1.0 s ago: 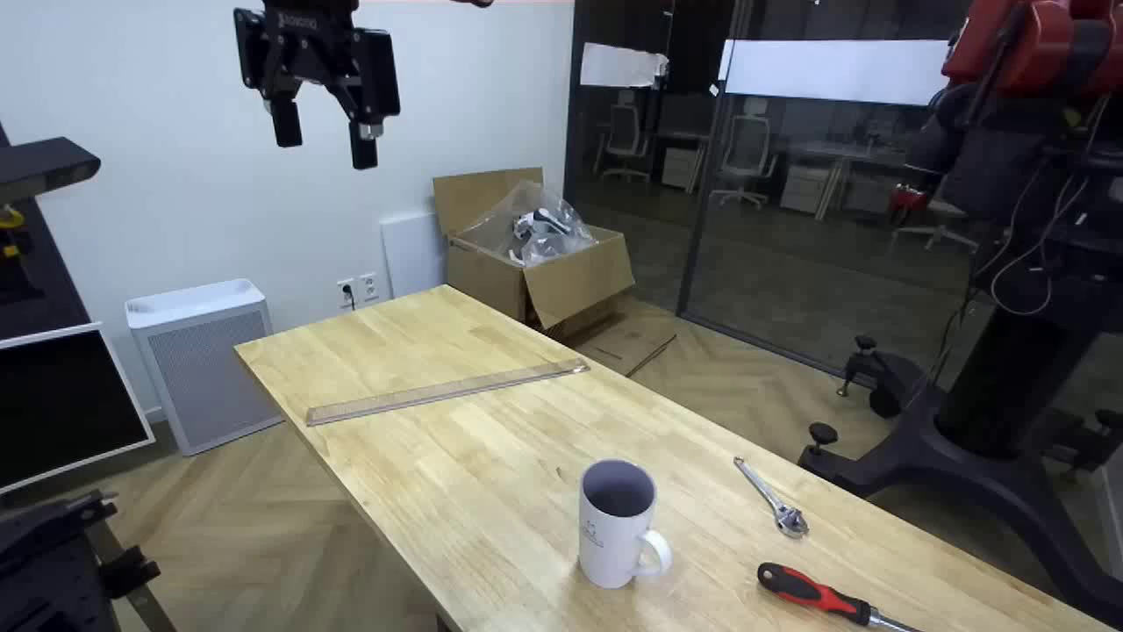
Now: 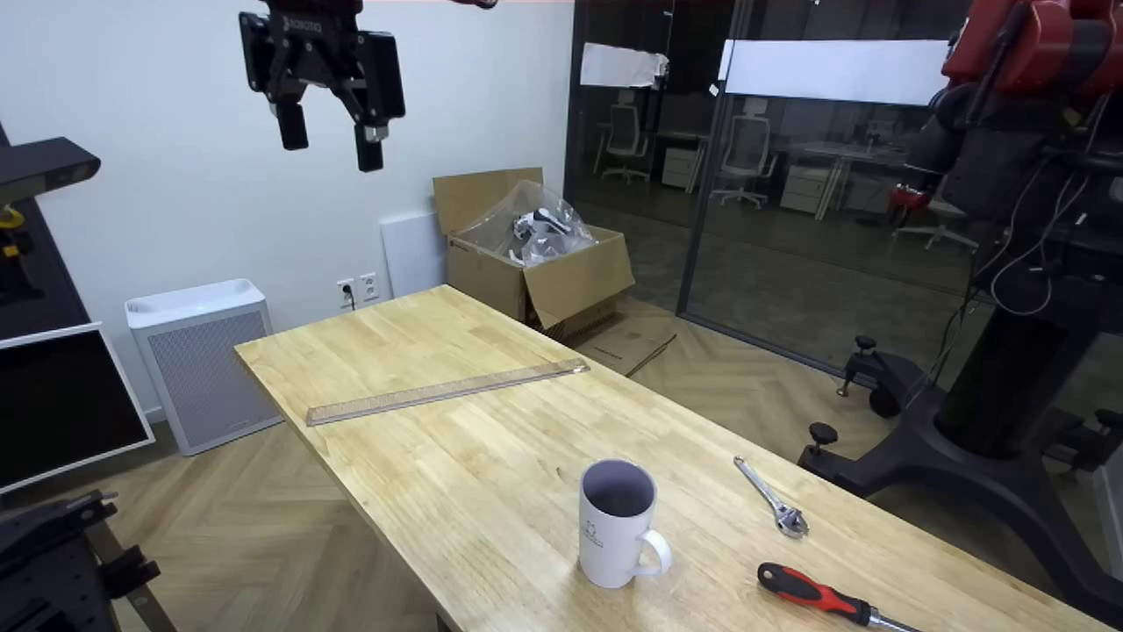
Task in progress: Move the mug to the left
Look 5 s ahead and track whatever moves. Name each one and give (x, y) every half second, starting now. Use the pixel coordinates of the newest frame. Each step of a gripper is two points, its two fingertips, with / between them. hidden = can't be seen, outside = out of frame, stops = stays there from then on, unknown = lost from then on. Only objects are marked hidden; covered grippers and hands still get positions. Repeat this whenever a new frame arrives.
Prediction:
gripper: (371, 165)/(301, 145) (489, 219)/(419, 202) (565, 339)/(493, 309) (571, 382)/(498, 352) (583, 397)/(513, 360) (636, 450)/(572, 402) (657, 481)/(602, 432) (645, 467)/(601, 419) (631, 456)/(602, 408) (616, 471)/(597, 418) (595, 495)/(584, 441)

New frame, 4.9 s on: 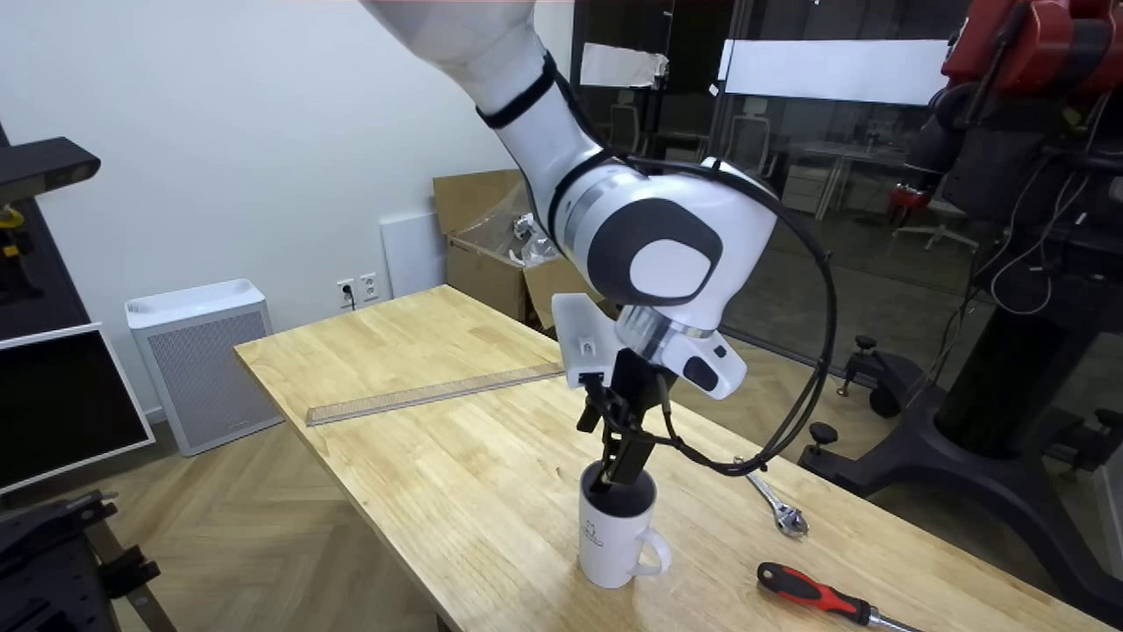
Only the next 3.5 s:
white mug: (621, 525) (620, 525) (609, 533) (589, 517) (587, 513) (596, 517) (592, 507) (588, 505)
gripper: (597, 488)/(585, 432) (596, 499)/(590, 465) (595, 487)/(593, 480) (577, 473)/(574, 467) (576, 464)/(574, 457) (588, 472)/(585, 466) (612, 469)/(598, 439) (644, 438)/(612, 387)

